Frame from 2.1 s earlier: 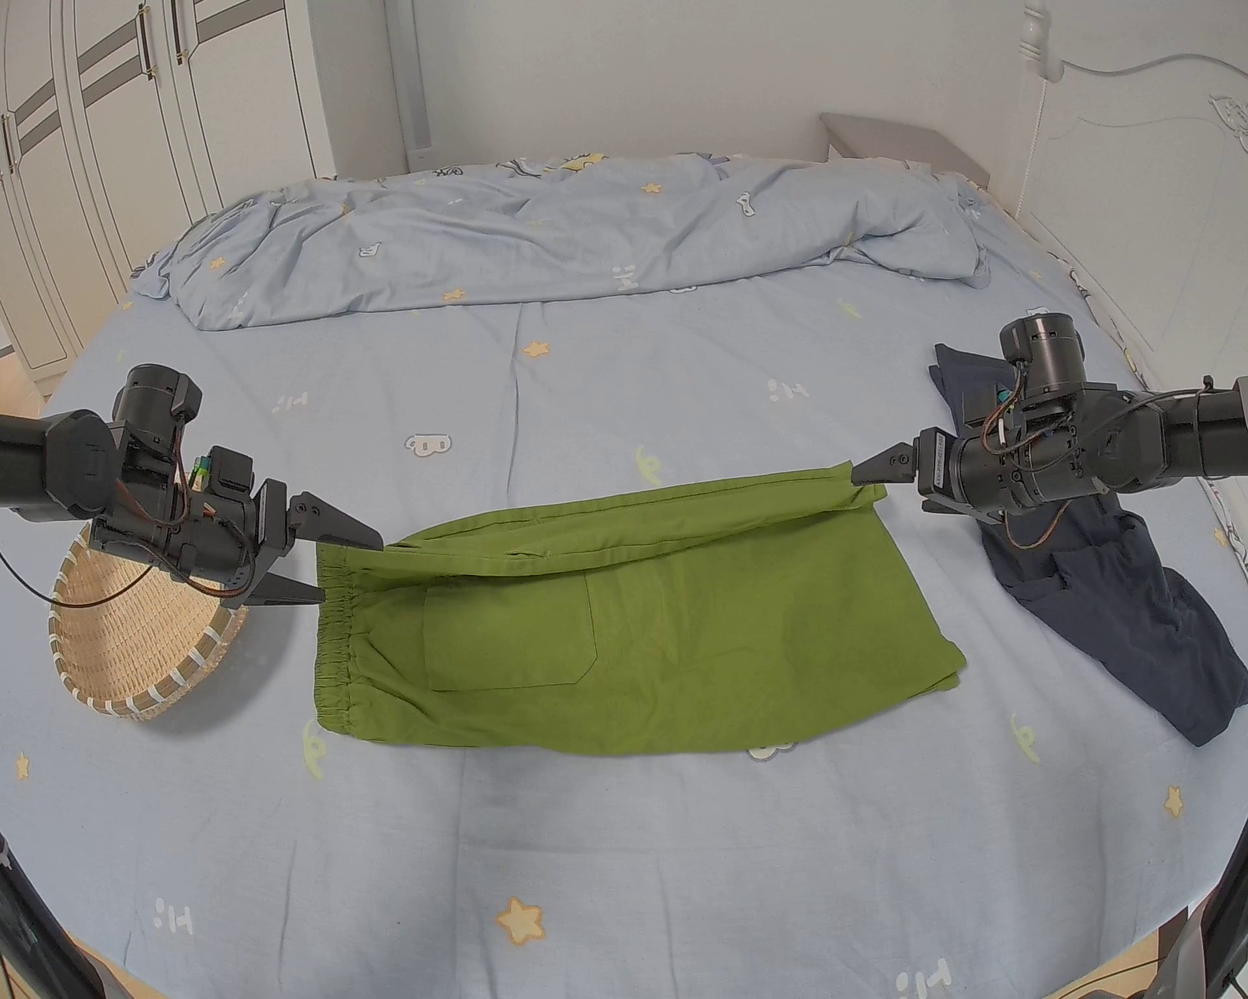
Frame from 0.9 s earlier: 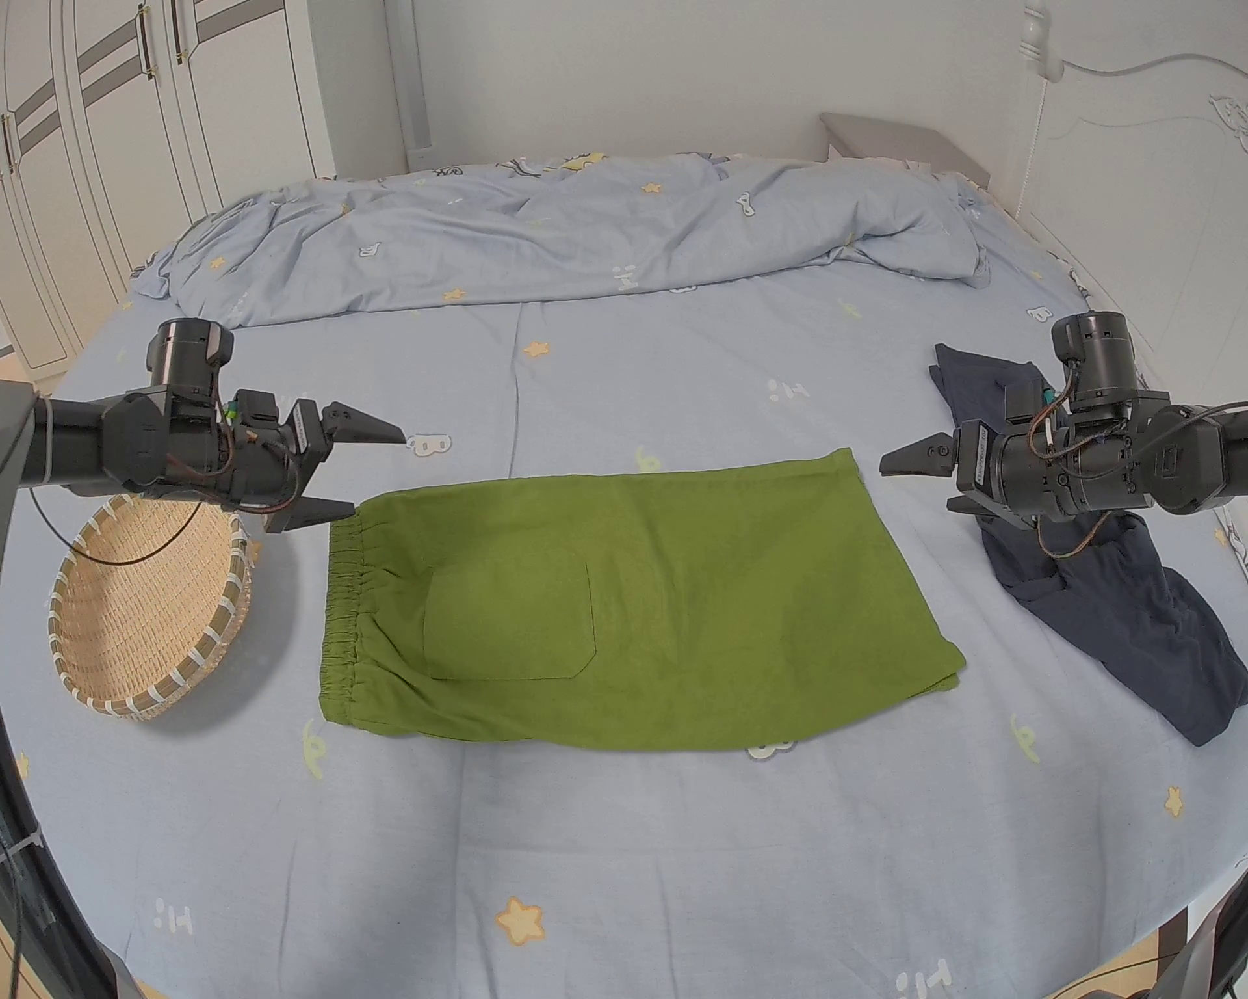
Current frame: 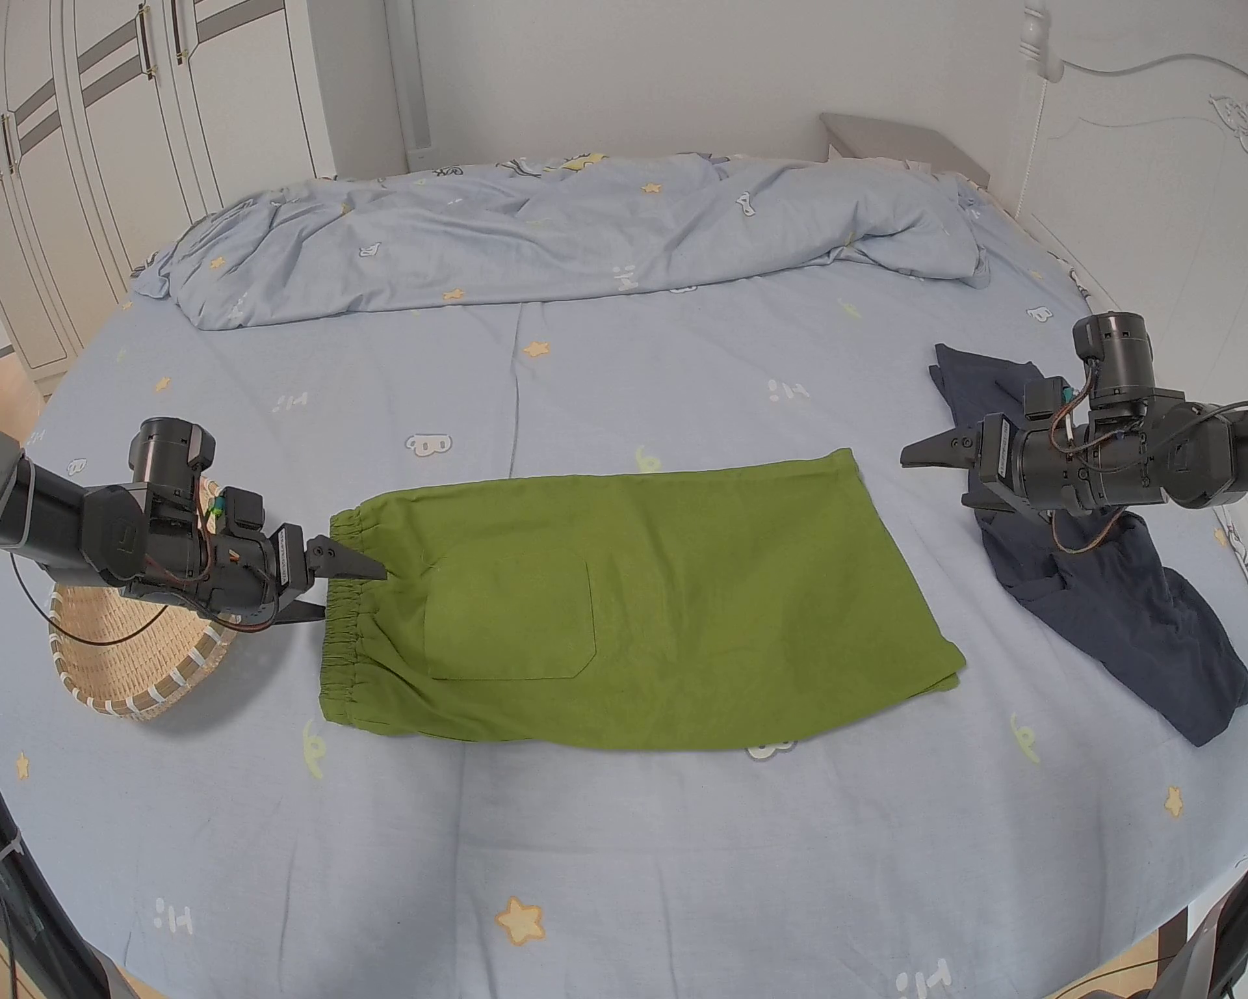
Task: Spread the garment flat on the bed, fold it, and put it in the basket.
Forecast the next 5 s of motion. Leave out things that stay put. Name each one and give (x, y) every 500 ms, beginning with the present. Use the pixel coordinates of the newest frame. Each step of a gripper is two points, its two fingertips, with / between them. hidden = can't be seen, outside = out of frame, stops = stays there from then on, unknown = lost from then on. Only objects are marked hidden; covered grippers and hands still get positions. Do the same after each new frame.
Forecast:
green shorts: (634, 605) (634, 605) (634, 605) (632, 605) (631, 605) (630, 605) (630, 609) (632, 615) (641, 687) (645, 763) (641, 817)
robot's left gripper: (327, 603)/(383, 566) (352, 628)/(407, 592) (386, 616)/(392, 611) (382, 611)/(390, 605) (381, 607)/(388, 601) (380, 605)/(388, 599) (380, 604)/(388, 598) (378, 609)/(386, 603) (366, 653)/(374, 646) (357, 800)/(365, 795) (354, 817)/(362, 813)
robot's right gripper: (905, 459)/(965, 498) (907, 459)/(967, 498) (908, 460)/(968, 499) (908, 563)/(970, 581) (886, 610)/(949, 625) (866, 630)/(928, 643) (906, 626)/(913, 628) (917, 633)/(922, 635) (954, 722)/(959, 723) (984, 827)/(989, 828) (972, 838)/(1013, 838)

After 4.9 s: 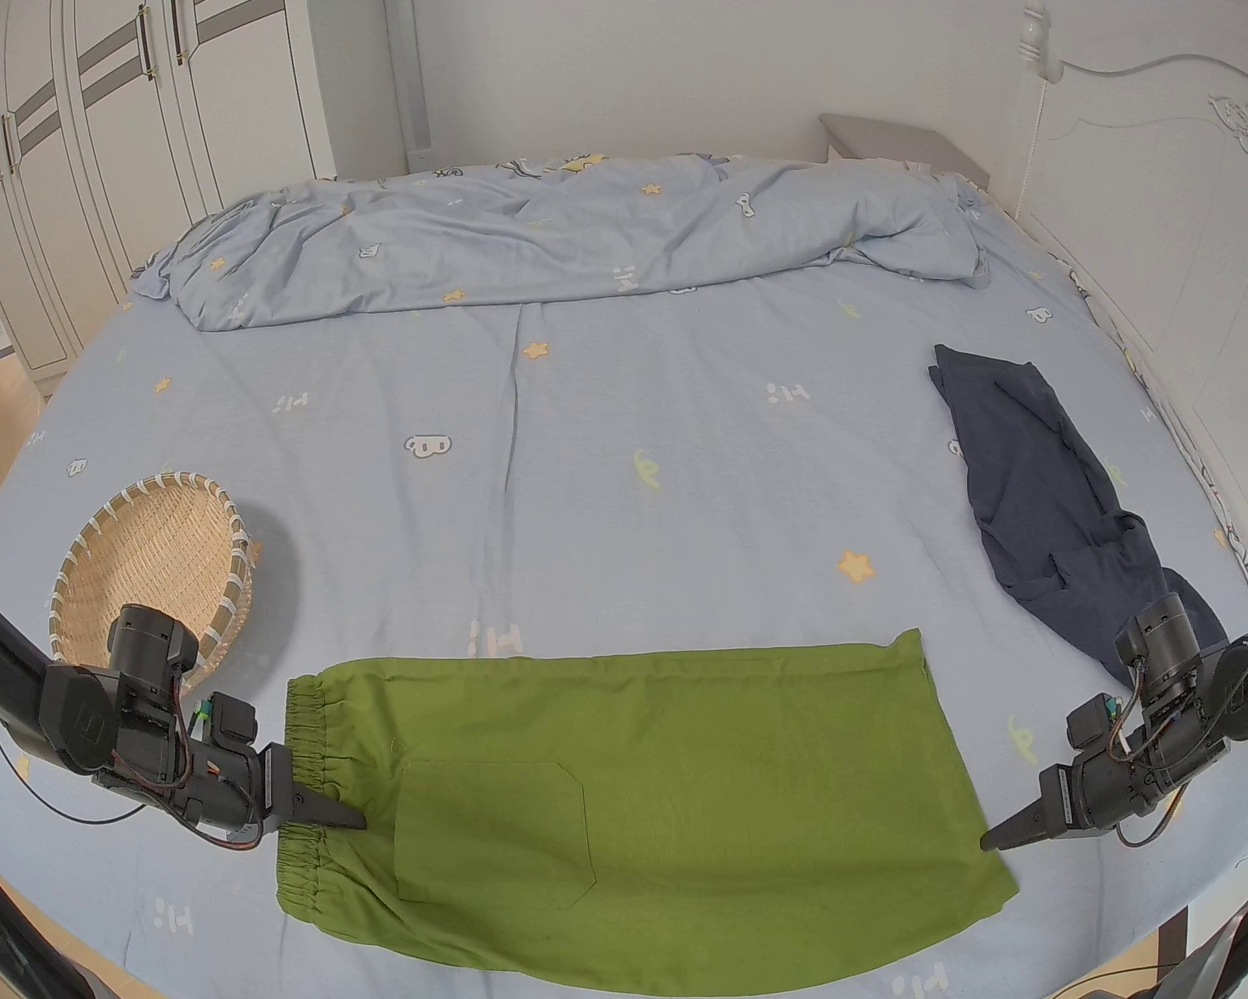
green shorts: (645, 818) (622, 815) (599, 812) (590, 800) (585, 786) (652, 785) (703, 790) (728, 803) (749, 814) stops
robot's left gripper: (353, 817)/(362, 813) (355, 810)/(364, 807) (307, 790)/(316, 785) (275, 753)/(286, 747) (355, 691)/(371, 686) (536, 657)/(562, 650) (710, 685)/(740, 681) (779, 679)/(846, 662) (847, 724)/(1028, 661) (612, 746)/(750, 707) (532, 816)/(614, 815)
robot's right gripper: (985, 843)/(1002, 843) (967, 738)/(1028, 749) (975, 705)/(1036, 722) (980, 702)/(1040, 717) (981, 702)/(1043, 716) (985, 699)/(1048, 710) (985, 699)/(1048, 710) (985, 699)/(1048, 711) (985, 699)/(1048, 711) (984, 651)/(1046, 667) (981, 585)/(1042, 608)

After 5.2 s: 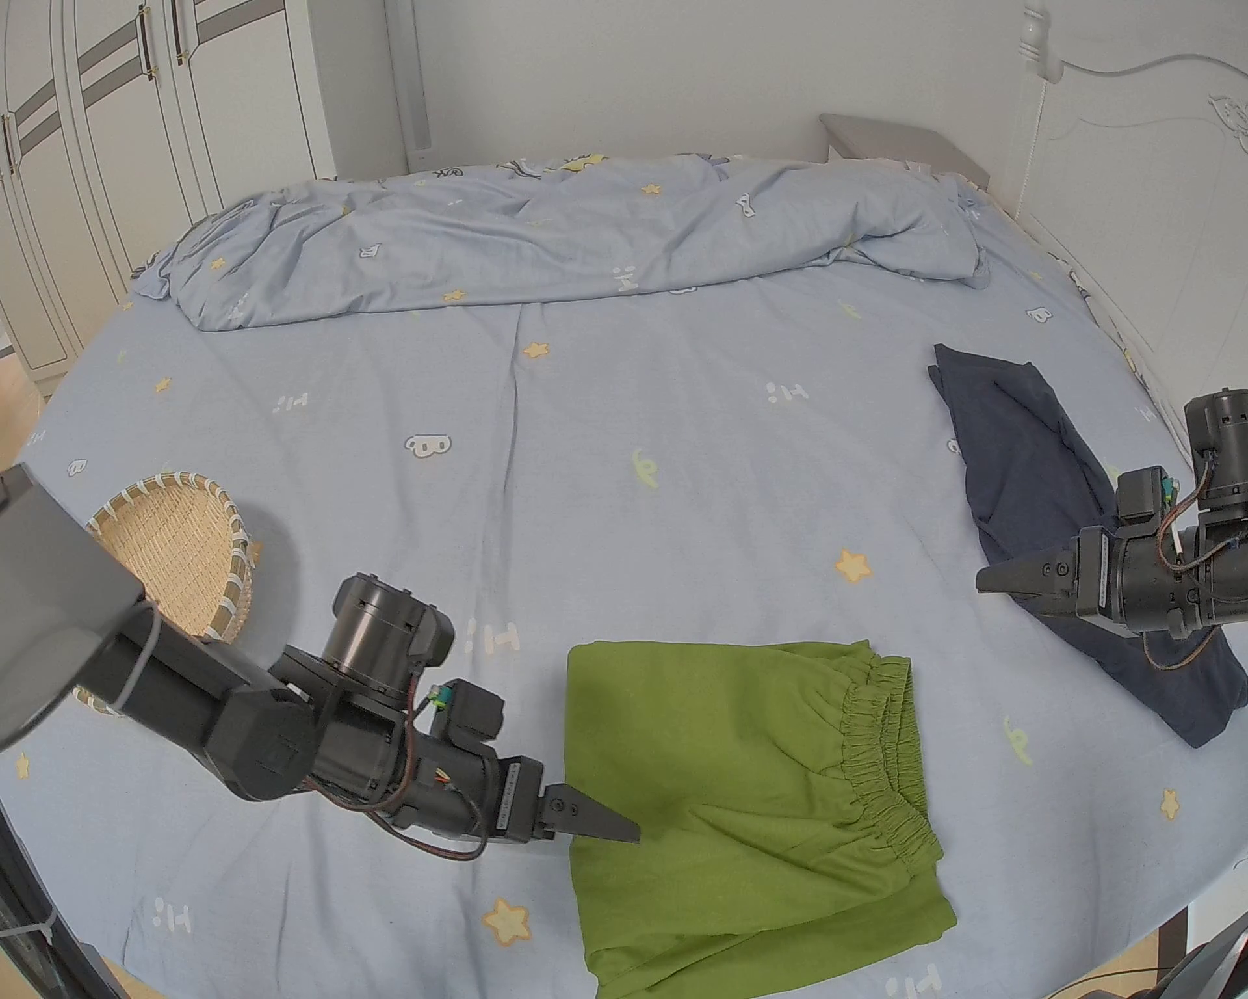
green shorts: (749, 814) (754, 813) (742, 799) (655, 761) (515, 714) (513, 722) (511, 730) (484, 692) (385, 571) (313, 520) (293, 556)
round wicker basket: (150, 595) (150, 595) (150, 595) (150, 595) (150, 595) (214, 602) (277, 609) (290, 613) stops
robot's left gripper: (558, 824)/(639, 824) (661, 803)/(743, 790) (699, 786)/(709, 783) (569, 713)/(577, 709) (480, 667)/(488, 662) (470, 664)/(478, 659) (491, 695)/(500, 693) (519, 682)/(529, 688) (340, 495)/(348, 499) (244, 404)/(249, 404) (228, 460)/(233, 459)
robot's right gripper: (981, 582)/(1041, 606) (983, 584)/(1043, 607) (986, 581)/(1046, 605) (979, 588)/(1040, 611) (967, 599)/(1030, 619) (968, 597)/(1030, 617) (964, 601)/(1026, 619) (960, 604)/(1023, 620) (963, 601)/(1025, 617) stops

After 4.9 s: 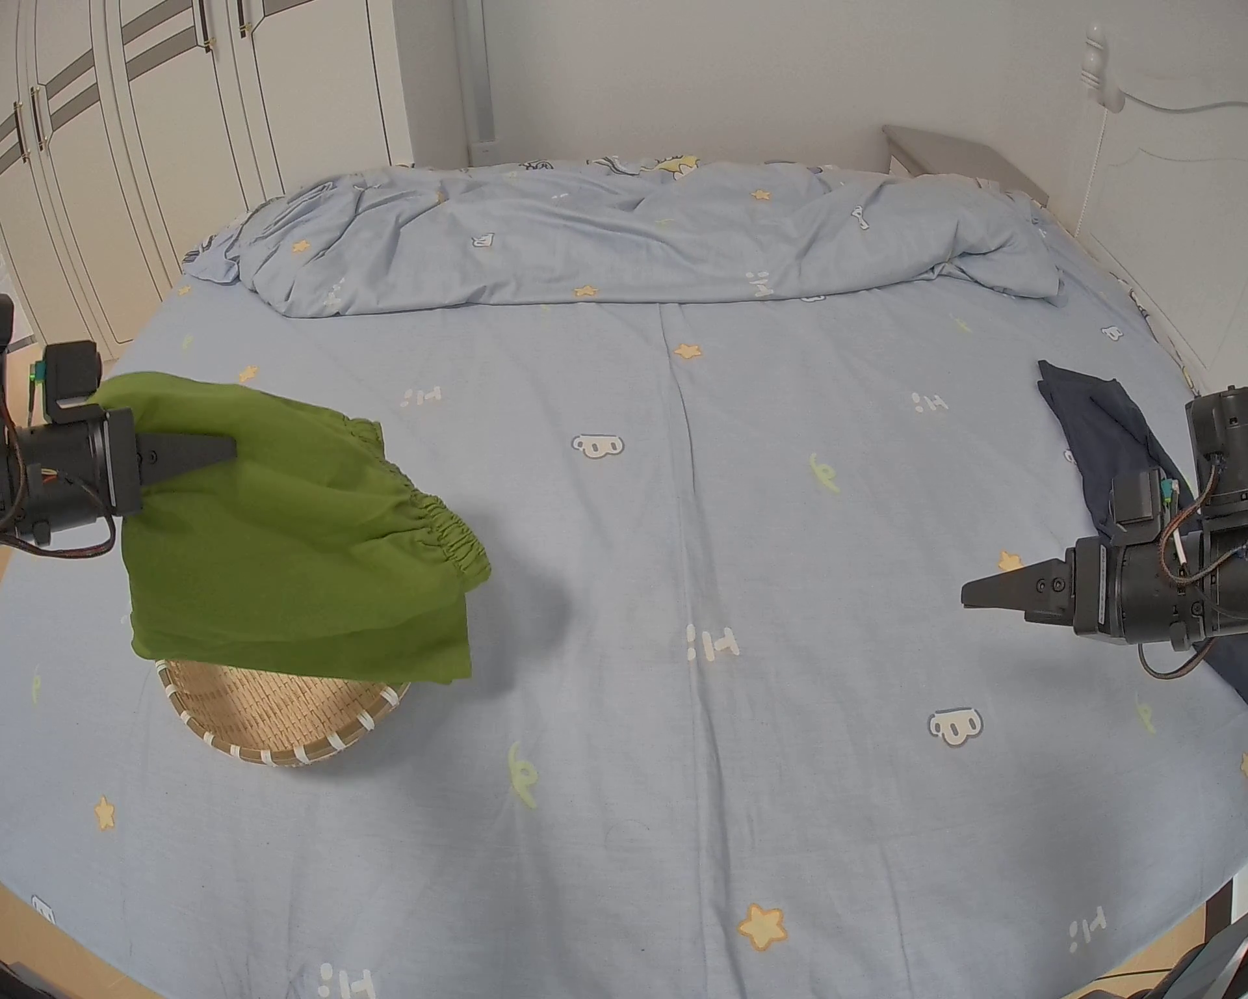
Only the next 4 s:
green shorts: (289, 537) (308, 632) (283, 624) stops
robot's left gripper: (224, 434)/(229, 433) (239, 569)/(244, 567) (257, 613)/(265, 610) (212, 575)/(271, 547) (148, 503)/(210, 478) (138, 720)/(202, 784) (140, 892)/(227, 996) (47, 843)/(128, 879) (65, 845)/(154, 894)
robot's right gripper: (967, 596)/(1029, 612) (970, 594)/(1031, 610) (969, 598)/(1031, 614) (970, 597)/(1031, 613) (979, 598)/(1041, 612) (1097, 706)/(1154, 685) (1152, 864)/(1210, 812) (1158, 836)/(1220, 785) (1146, 847)/(1211, 799)

